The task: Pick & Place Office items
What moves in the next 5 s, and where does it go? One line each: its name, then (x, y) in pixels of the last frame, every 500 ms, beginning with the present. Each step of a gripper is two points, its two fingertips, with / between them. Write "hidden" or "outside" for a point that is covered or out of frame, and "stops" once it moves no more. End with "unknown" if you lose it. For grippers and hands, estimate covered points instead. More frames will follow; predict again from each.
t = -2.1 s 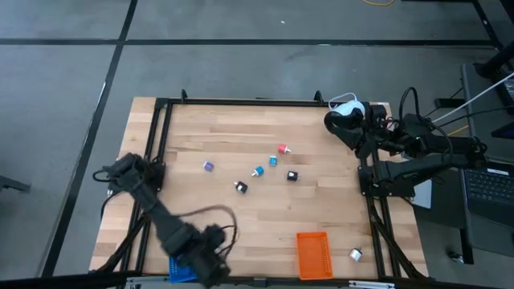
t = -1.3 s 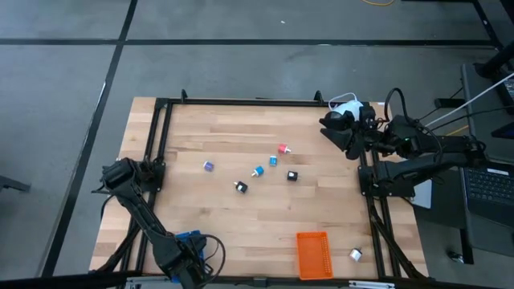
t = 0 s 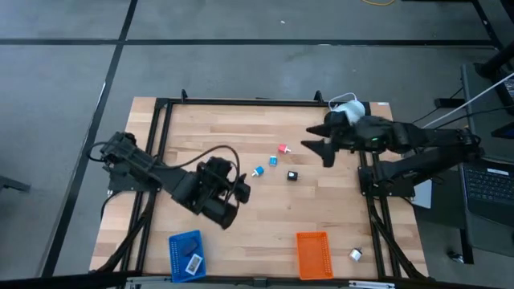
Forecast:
black plug adapter: (293, 176) (293, 176) (293, 176) hidden hidden hidden hidden (291, 206) hidden hidden hidden
robot's left gripper: (233, 168)/(246, 175) (233, 176)/(246, 183) (233, 187)/(245, 193) (232, 194)/(243, 200) (231, 196)/(243, 201) (231, 197)/(242, 203) (230, 196)/(241, 203) (229, 199)/(240, 205) (229, 204)/(239, 210) (227, 208)/(238, 215) (227, 208)/(237, 215)
robot's right gripper: (301, 143)/(306, 131) (302, 170)/(305, 154) (296, 175)/(297, 159) (290, 184)/(289, 169) (290, 183)/(290, 168) (291, 179)/(293, 172) (285, 195)/(286, 189) (297, 218)/(295, 212) (310, 249)/(310, 241) (307, 254)/(308, 243) (301, 248)/(302, 233)

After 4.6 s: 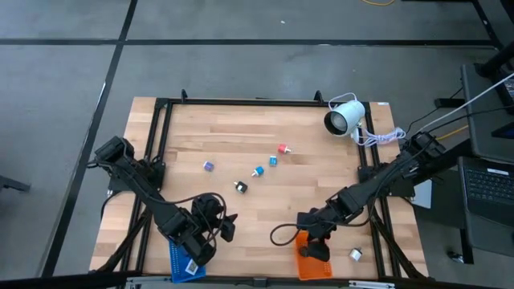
red plug adapter: (284, 149) (284, 149) (284, 149) (284, 149) (284, 149) (284, 149) hidden hidden hidden hidden (291, 184)
blue plug adapter: (273, 161) (273, 161) (273, 161) (273, 161) (273, 161) (273, 161) (273, 161) (273, 161) (272, 162) (269, 172) (267, 177)
robot's left gripper: (227, 208)/(237, 215) (227, 209)/(238, 216) (228, 207)/(239, 214) (230, 204)/(241, 210) (233, 196)/(244, 202) stops
robot's right gripper: (307, 255)/(308, 241) (294, 238)/(296, 223) (276, 171)/(284, 162) (289, 155)/(294, 144) (285, 158)/(290, 146) (275, 150)/(280, 139) (279, 150)/(284, 140) (280, 154)/(285, 144) (280, 152)/(283, 148) (273, 158)/(275, 154) (289, 188)/(290, 183)

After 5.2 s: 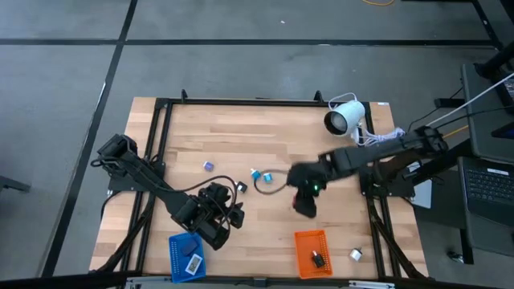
red plug adapter: (296, 201) (313, 237) (308, 239) (307, 254) (307, 262) stops
robot's left gripper: (232, 197)/(243, 204) (236, 201)/(247, 209) (237, 202)/(247, 210) (237, 201)/(247, 209) (239, 194)/(247, 206) (242, 180)/(240, 193) (244, 182)/(241, 194) (245, 193)/(244, 199) (277, 187)/(277, 194) (308, 196)/(308, 203) (321, 232)/(320, 240)
robot's right gripper: (295, 209)/(296, 203) (312, 243)/(314, 237) (305, 243)/(307, 238) (304, 248)/(308, 235) (288, 223)/(291, 213) (277, 195)/(280, 187) (276, 194)/(279, 186) (285, 179)/(285, 169) (334, 134)/(330, 124) (341, 125)/(339, 115) (341, 123)/(340, 113)

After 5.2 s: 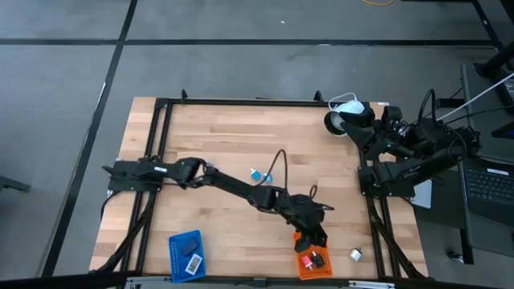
purple plug adapter: (208, 166) (208, 166) hidden (208, 166) hidden hidden hidden hidden hidden hidden (311, 188)
robot's left gripper: (327, 240)/(325, 247) (325, 240)/(324, 251) (323, 218)/(321, 230) (277, 168)/(275, 182) (246, 165)/(245, 178) (217, 162)/(216, 175) (213, 166)/(211, 177) (211, 168)/(208, 178) (226, 174)/(227, 179) (279, 146)/(280, 150) (308, 177)/(308, 182)
robot's right gripper: (341, 123)/(339, 113) (341, 126)/(339, 115) (342, 127)/(339, 116) (345, 131)/(340, 119) (341, 136)/(338, 123) (341, 138)/(337, 125) (340, 126)/(339, 116) (339, 124)/(339, 115) (338, 123)/(339, 113) (338, 123)/(339, 113) (344, 119)/(344, 108)

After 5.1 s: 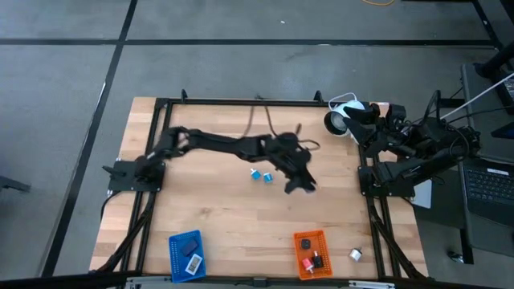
purple plug adapter: (311, 188) (308, 227) stops
robot's left gripper: (316, 186)/(315, 190) (320, 234)/(320, 234) (313, 201)/(311, 206) (287, 183)/(280, 192) (277, 176)/(270, 184) (270, 178)/(263, 185) (266, 177)/(260, 184) (287, 169)/(285, 179) (260, 155)/(268, 161) (260, 168)/(271, 169) (258, 178)/(268, 178)
robot's right gripper: (344, 119)/(344, 108) (344, 118)/(344, 107) (344, 117)/(344, 107) (343, 119)/(343, 108) (343, 121)/(342, 110) (342, 123)/(342, 111) (340, 124)/(341, 112) (340, 124)/(341, 112) (341, 124)/(341, 112) (352, 143)/(344, 128) (354, 155)/(343, 140)

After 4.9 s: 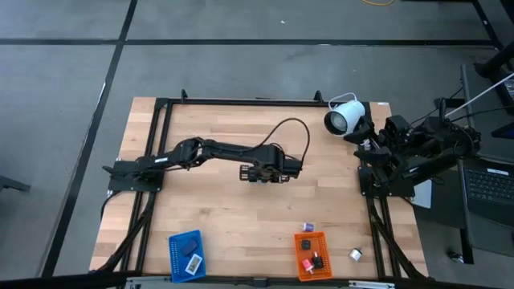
robot's left gripper: (257, 179)/(268, 179) (262, 173)/(272, 173) (261, 176)/(271, 176) (259, 176)/(269, 176) (260, 171)/(270, 170) (265, 171)/(275, 172) (270, 166)/(270, 176) (272, 163)/(269, 172) (272, 164)/(267, 173) (270, 166)/(266, 174) (269, 170)/(268, 176)
robot's right gripper: (354, 153)/(344, 138) (356, 158)/(344, 143) (355, 162)/(343, 146) (354, 160)/(343, 145) (354, 160)/(342, 145) (352, 157)/(341, 142) (349, 147)/(339, 134) (346, 140)/(339, 127) stops

